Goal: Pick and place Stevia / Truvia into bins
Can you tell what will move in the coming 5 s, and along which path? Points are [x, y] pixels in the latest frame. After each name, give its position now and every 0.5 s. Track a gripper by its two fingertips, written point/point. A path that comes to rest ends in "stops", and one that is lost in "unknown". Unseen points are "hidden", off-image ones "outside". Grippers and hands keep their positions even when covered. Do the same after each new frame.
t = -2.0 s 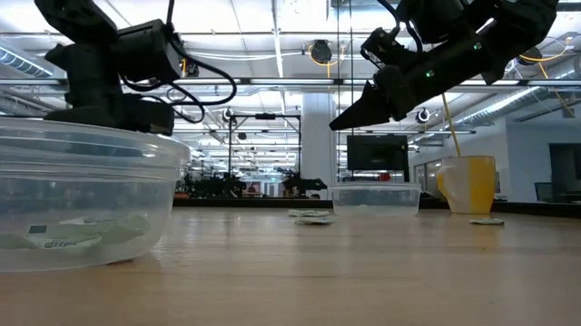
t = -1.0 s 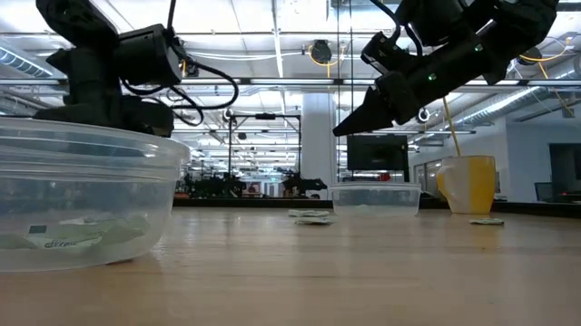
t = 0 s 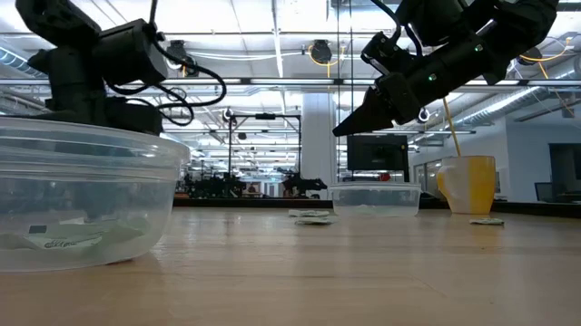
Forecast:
white and green sweetener packet: [91, 220] [92, 219] [103, 217] [130, 159] [163, 65] [125, 68] [132, 115] [113, 189] [99, 227] stops
robot's left gripper: [110, 222]/[96, 222] [108, 223]/[100, 224] [130, 215]/[127, 215] [136, 202]/[134, 201] [175, 70]/[171, 64] [134, 69]/[131, 65] [115, 124]/[105, 112] [116, 159]/[107, 149] [131, 163]/[107, 143] [110, 54]/[84, 15] outside

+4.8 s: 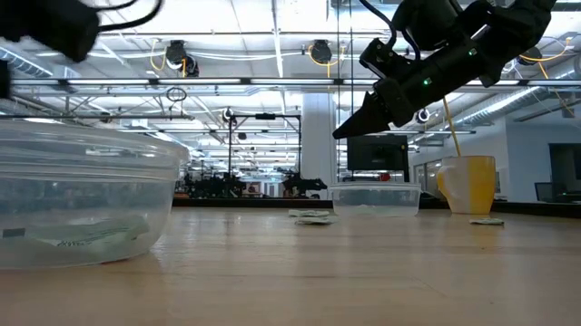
large clear plastic bin: [82, 193] [82, 193] [82, 193] [82, 193] [82, 193] [82, 193] [82, 193] [82, 193] [82, 193] [96, 192] [96, 192]
white and green sweetener packet: [100, 227] [100, 227] [100, 227] [100, 227] [100, 227] [100, 227] [100, 227] [100, 227] [100, 227] [120, 234] [120, 234]
white and green sweetener packet: hidden hidden hidden hidden hidden hidden hidden hidden hidden [102, 85] [141, 15]
robot's left gripper: outside outside outside outside outside outside outside outside outside [87, 104]/[86, 103] [127, 23]/[127, 22]
robot's right gripper: [339, 135]/[340, 135] [339, 136]/[341, 136] [340, 137]/[341, 137] [340, 137]/[341, 137] [340, 137]/[341, 137] [340, 137]/[341, 137] [340, 137]/[341, 137] [340, 137]/[341, 137] [336, 130]/[338, 131] [337, 131]/[338, 131] [351, 150]/[352, 150]

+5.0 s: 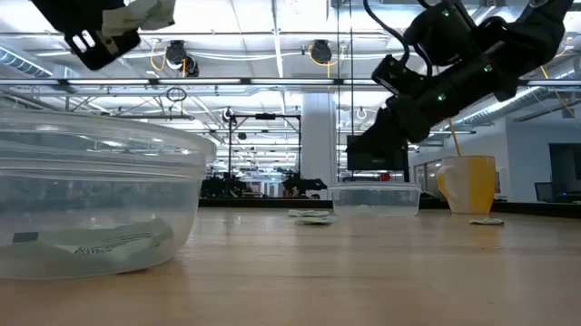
white and green sweetener packet: [141, 15] [136, 56] [110, 199] [104, 227] stops
pale sweetener packet: [487, 222] [487, 222] [487, 222] [487, 222] [487, 222] [487, 222] [487, 222] [487, 222] [484, 221] [473, 218] [433, 167]
robot's left gripper: [127, 23]/[127, 22] [121, 75]/[116, 66] [143, 86]/[128, 63] [236, 117]/[233, 111] [260, 134]/[261, 132] stops
robot's right gripper: [351, 150]/[352, 150] [348, 140]/[349, 140] [347, 140]/[349, 140] [378, 142]/[376, 140] [491, 187]/[482, 188] [505, 199]/[494, 196] [517, 209]/[495, 201] [509, 223]/[491, 213] [508, 228]/[496, 221] [496, 224]/[494, 222] [445, 159]/[445, 159]

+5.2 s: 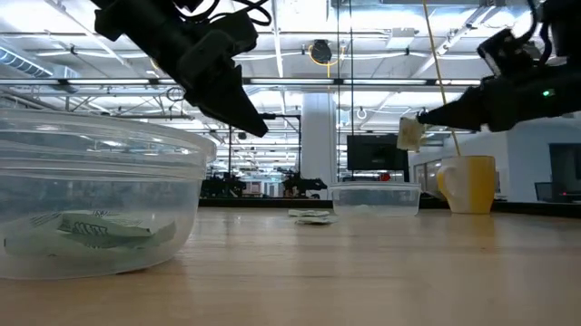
pale sweetener packet: [410, 134] [397, 164] [396, 198] [394, 211] stops
robot's left gripper: [264, 133]/[265, 131] [275, 120]/[277, 118] [276, 123]/[278, 121] [264, 142]/[268, 141] [271, 181]/[278, 180] [282, 206]/[293, 201] [286, 209]/[297, 205] [289, 208]/[295, 206] [295, 204]/[296, 203] [292, 205]/[297, 203] [292, 211]/[303, 205]
robot's right gripper: [424, 121]/[424, 121] [400, 146]/[400, 146] [405, 161]/[406, 161] [378, 111]/[379, 115] [380, 115]/[380, 118] [379, 111]/[379, 114] stops

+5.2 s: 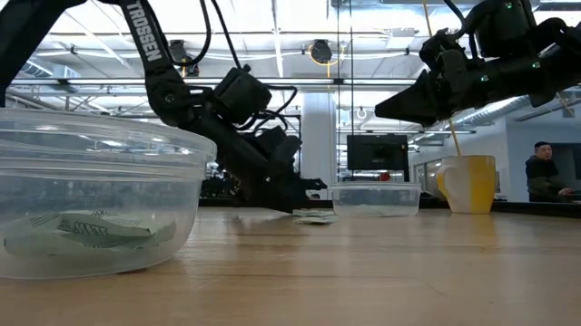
robot's left gripper: [297, 218]/[307, 213] [298, 217]/[301, 216] [300, 214]/[302, 213] [291, 200]/[300, 193] [288, 207]/[299, 199] [284, 212]/[296, 203] [297, 220]/[309, 211] [306, 213]/[306, 213] [309, 207]/[309, 207] [308, 182]/[310, 180] [299, 187]/[301, 193]

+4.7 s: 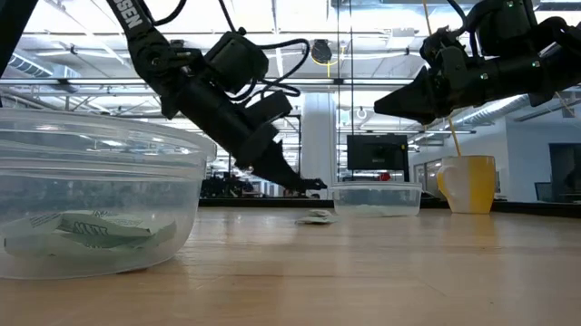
pale sweetener packet: [320, 214] [320, 214] [320, 214] [320, 214] [320, 214] [321, 214] [320, 205] [319, 196] [325, 194] [340, 200] [355, 207]
robot's left gripper: [301, 186]/[304, 187] [302, 188]/[305, 193] [311, 182]/[313, 187] [309, 197]/[308, 205] [312, 204]/[312, 215] [315, 206]/[315, 213] [314, 207]/[314, 210] [318, 206]/[318, 206] [323, 126]/[323, 126] [348, 154]/[348, 154] [342, 166]/[343, 168]
robot's right gripper: [377, 106]/[378, 109] [375, 95]/[375, 99] [374, 91]/[375, 95] [374, 92]/[375, 95] [374, 92]/[375, 96] [374, 92]/[375, 95] [374, 92]/[375, 95] [374, 92]/[375, 95] [374, 90]/[375, 94] [374, 92]/[376, 95] [375, 95]/[377, 98]

